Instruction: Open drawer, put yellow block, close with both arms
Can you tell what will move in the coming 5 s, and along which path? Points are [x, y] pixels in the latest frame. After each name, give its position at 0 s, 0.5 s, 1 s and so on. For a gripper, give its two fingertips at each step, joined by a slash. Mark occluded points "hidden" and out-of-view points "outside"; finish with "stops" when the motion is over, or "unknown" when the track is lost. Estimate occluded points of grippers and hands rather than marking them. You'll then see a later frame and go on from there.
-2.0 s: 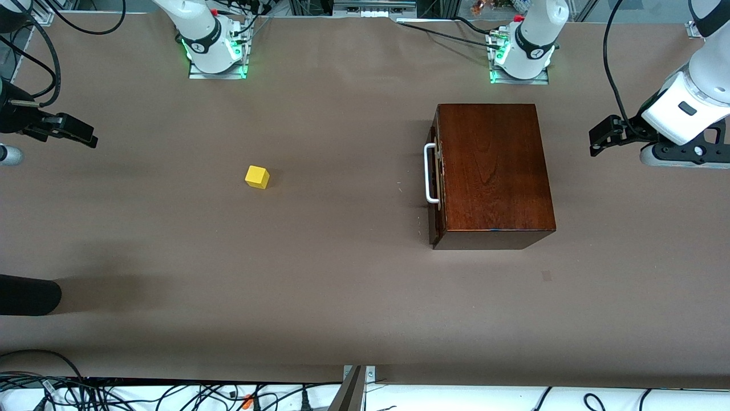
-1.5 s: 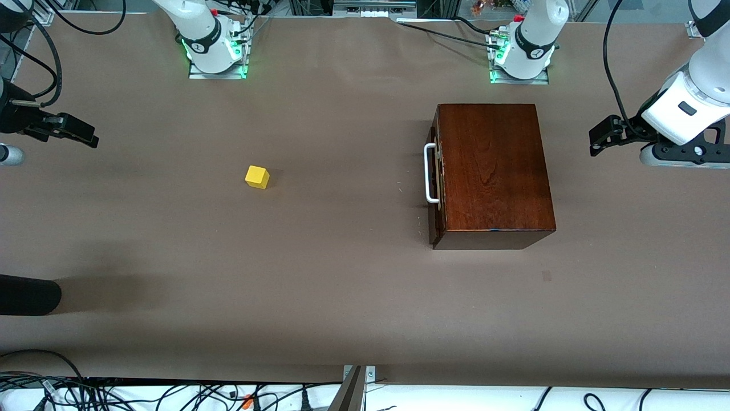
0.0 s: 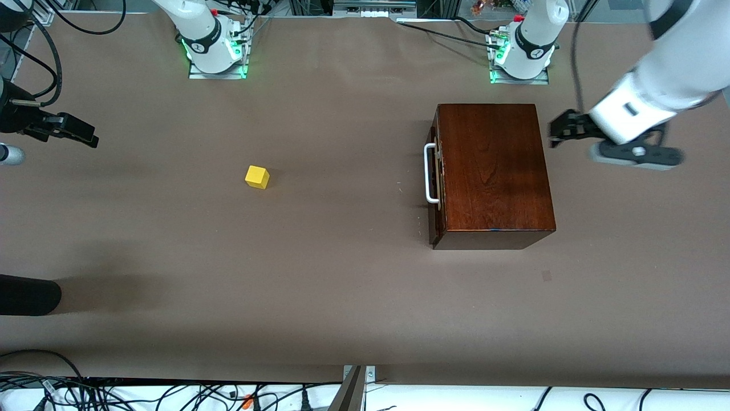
wooden drawer with white handle: [481, 175] [481, 175] [481, 175] [481, 175] [481, 175] [481, 175] [481, 175] [481, 175] [474, 175] [464, 175] [458, 175]
robot's left gripper: [553, 143]/[597, 149] [458, 166]/[497, 168] [396, 158]/[431, 162] [399, 167]/[432, 170] [402, 167]/[435, 168] [399, 169]/[431, 170] [397, 167]/[429, 168] [397, 168]/[428, 169] [390, 169]/[421, 169] [375, 169]/[406, 169] [371, 170]/[402, 170]

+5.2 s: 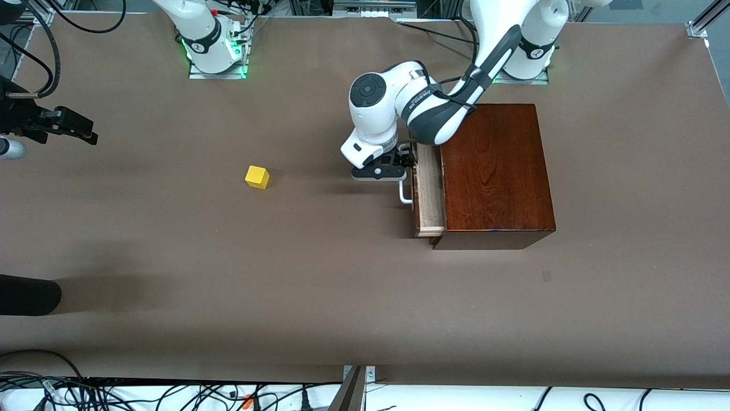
yellow block: [257, 177] [257, 177] [257, 177] [257, 177] [257, 177] [257, 177] [257, 177] [257, 177] [257, 177] [256, 179] [243, 164]
robot's left gripper: [369, 170]/[401, 170] [362, 169]/[394, 169] [362, 165]/[394, 165] [383, 156]/[420, 154] [458, 170]/[502, 171] [543, 169]/[590, 175] [589, 155]/[636, 161] [608, 141]/[656, 144] stops
robot's right gripper: [48, 139]/[94, 140] [48, 139]/[94, 140] [49, 139]/[95, 140] [83, 137]/[129, 135] [171, 122]/[214, 125] [210, 150]/[246, 154] [232, 162]/[261, 169] [243, 173]/[270, 180] [241, 175]/[267, 182] [251, 178]/[266, 182] [221, 168]/[240, 173]

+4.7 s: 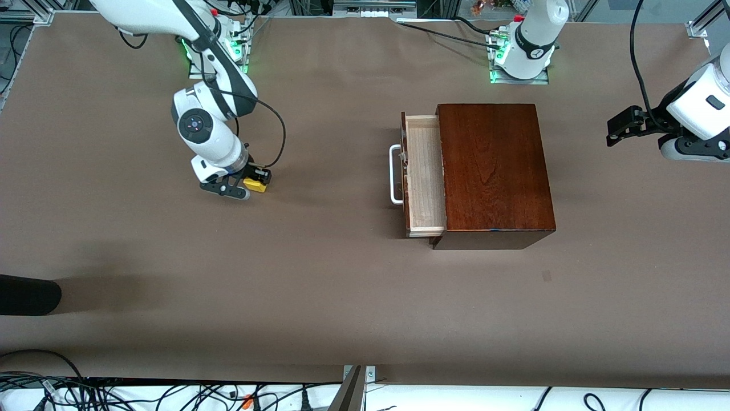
yellow block: [255, 180] [237, 157] [292, 123] [361, 108] [397, 121] [418, 138] [420, 146] stops
robot's left gripper: [610, 141]/[658, 144] [610, 141]/[658, 144] [610, 141]/[658, 144] [610, 141]/[658, 143] [610, 140]/[658, 143] [609, 138]/[657, 141] [609, 138]/[657, 141] [609, 137]/[658, 140] [610, 137]/[658, 140] [609, 136]/[657, 139] [571, 130]/[617, 139]
robot's right gripper: [246, 179]/[262, 183] [216, 156]/[237, 161] [283, 114]/[302, 125] [359, 96]/[371, 113] [404, 108]/[409, 127] [418, 127]/[421, 145] [418, 137]/[421, 154] [420, 142]/[422, 159] [416, 134]/[419, 164] [357, 122]/[370, 158] [223, 140]/[257, 167]

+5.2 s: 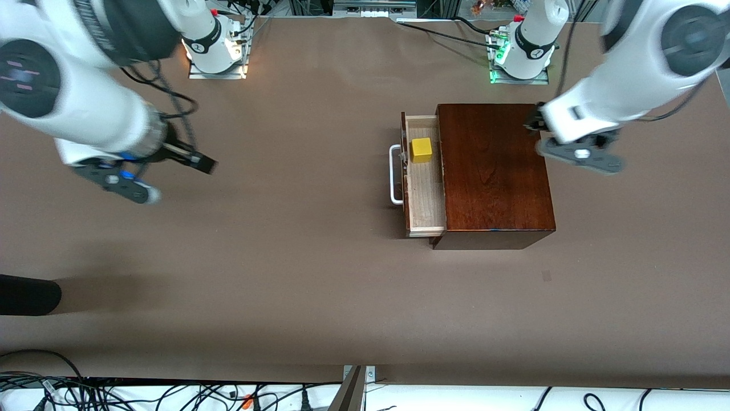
wooden drawer with white handle: [447, 175] [447, 175] [447, 175] [447, 175] [450, 175] [465, 175] [478, 175] stops
robot's left gripper: [533, 131]/[576, 144] [448, 123]/[474, 152] [387, 142]/[395, 176] [374, 148]/[373, 178] [387, 155]/[383, 184] [406, 156]/[402, 186] [416, 162]/[412, 193] [420, 164]/[415, 195] [422, 157]/[420, 190] [452, 152]/[467, 187] [522, 164]/[552, 197]
robot's right gripper: [168, 144]/[208, 165] [65, 137]/[110, 142] [46, 135]/[92, 137] stops

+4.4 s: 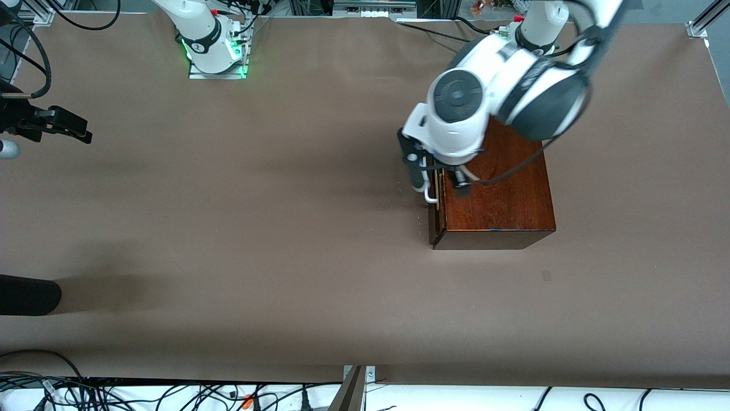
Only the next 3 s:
robot's left gripper: [446, 151]/[458, 187] [514, 163]/[543, 197] [581, 152]/[625, 174] [611, 146]/[658, 151] [608, 145]/[655, 151] stops

